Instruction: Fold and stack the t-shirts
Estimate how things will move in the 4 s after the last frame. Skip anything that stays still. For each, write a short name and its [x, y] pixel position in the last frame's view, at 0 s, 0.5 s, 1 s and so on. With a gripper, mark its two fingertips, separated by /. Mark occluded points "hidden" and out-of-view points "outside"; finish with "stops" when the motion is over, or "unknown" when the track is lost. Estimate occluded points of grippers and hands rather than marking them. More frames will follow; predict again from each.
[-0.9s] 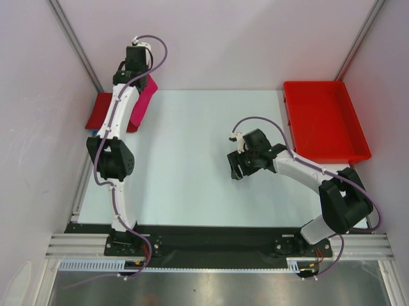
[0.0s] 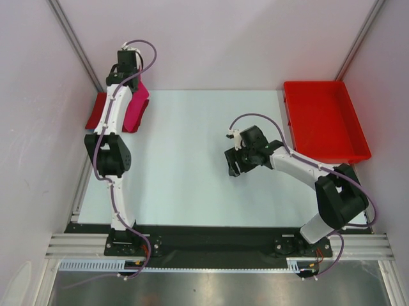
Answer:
folded pink t-shirt: [133, 104] [126, 107] [117, 109] [111, 110] stops
robot's left gripper: [124, 86]/[125, 86] [116, 91]/[116, 91] [107, 101]/[110, 101] [95, 75]/[109, 74] [126, 97]/[133, 97] [121, 104]/[121, 104] [133, 109]/[133, 109] [131, 98]/[139, 94] [165, 165]/[180, 161]
robot's right gripper: [230, 174]/[241, 168] [227, 173]/[238, 167] [225, 175]/[236, 168] [223, 175]/[234, 168] [221, 176]/[232, 169] [225, 178]/[236, 171] [227, 176]/[238, 170] [226, 172]/[238, 166] [239, 177]/[256, 175]

